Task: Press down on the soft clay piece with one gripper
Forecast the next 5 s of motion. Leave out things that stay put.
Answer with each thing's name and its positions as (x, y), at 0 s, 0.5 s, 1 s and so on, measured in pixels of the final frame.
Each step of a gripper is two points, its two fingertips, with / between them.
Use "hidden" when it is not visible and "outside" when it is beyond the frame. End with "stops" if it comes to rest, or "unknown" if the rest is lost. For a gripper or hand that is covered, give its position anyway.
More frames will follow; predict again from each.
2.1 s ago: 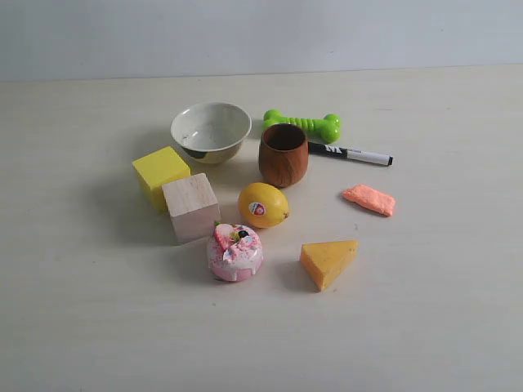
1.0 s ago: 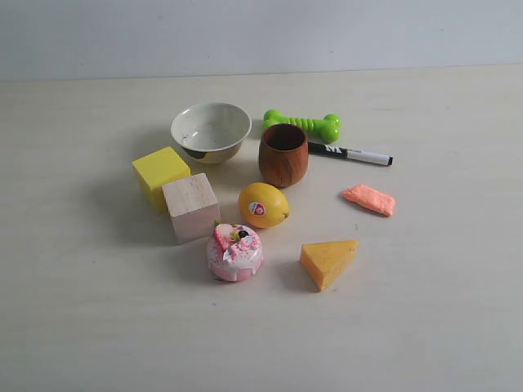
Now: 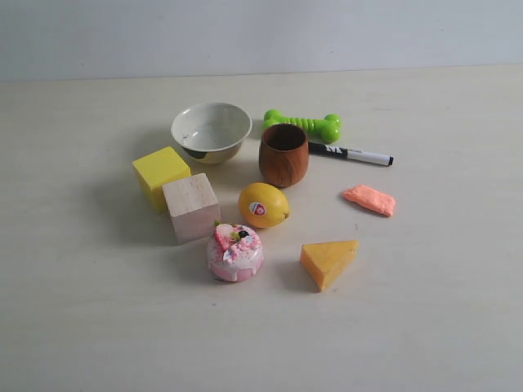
robot's right gripper: outside outside (493, 116)/(494, 115) (469, 103)/(469, 103) (464, 70)/(464, 70) (422, 116)/(422, 116) (377, 171)/(378, 171) (372, 192)/(372, 192) (366, 192)/(367, 192) (366, 204)/(366, 204) (365, 212)/(365, 212)

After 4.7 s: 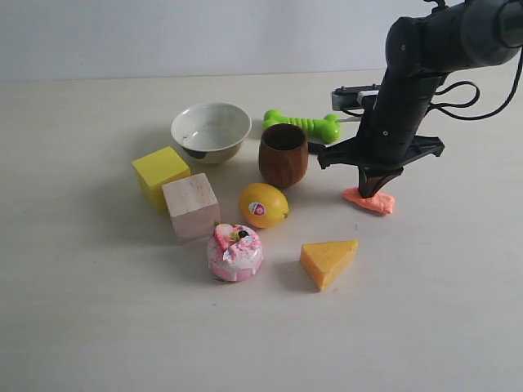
robot's right gripper: (366, 209)/(366, 209) (365, 213)/(365, 213) (364, 214)/(365, 213) (364, 201)/(364, 201) (363, 175)/(363, 175) (385, 105)/(386, 105) outside outside outside outside outside

